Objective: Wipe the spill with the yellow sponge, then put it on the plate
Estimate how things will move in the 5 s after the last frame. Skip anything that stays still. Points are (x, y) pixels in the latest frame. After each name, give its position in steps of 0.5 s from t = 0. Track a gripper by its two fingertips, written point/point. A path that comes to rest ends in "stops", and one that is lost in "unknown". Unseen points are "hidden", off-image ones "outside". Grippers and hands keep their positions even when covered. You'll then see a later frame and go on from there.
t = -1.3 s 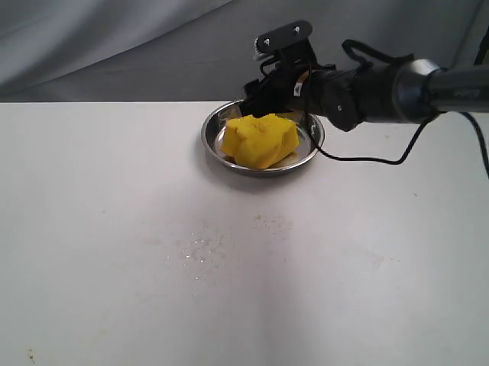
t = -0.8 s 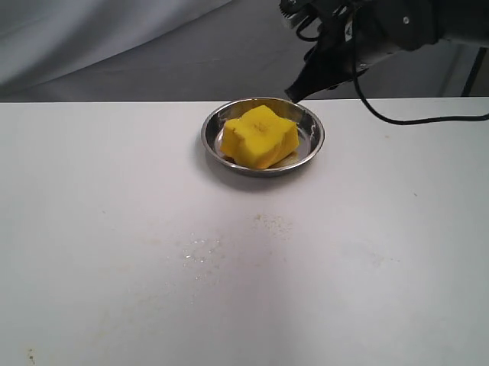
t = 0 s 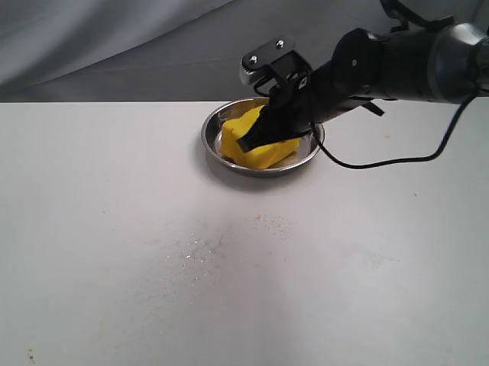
robot's right gripper: (263, 129)/(263, 129) (371, 108)/(371, 108) (433, 167)/(433, 167) (456, 159)/(456, 159) (465, 156)/(465, 156) (484, 181)/(484, 181) outside outside outside outside outside

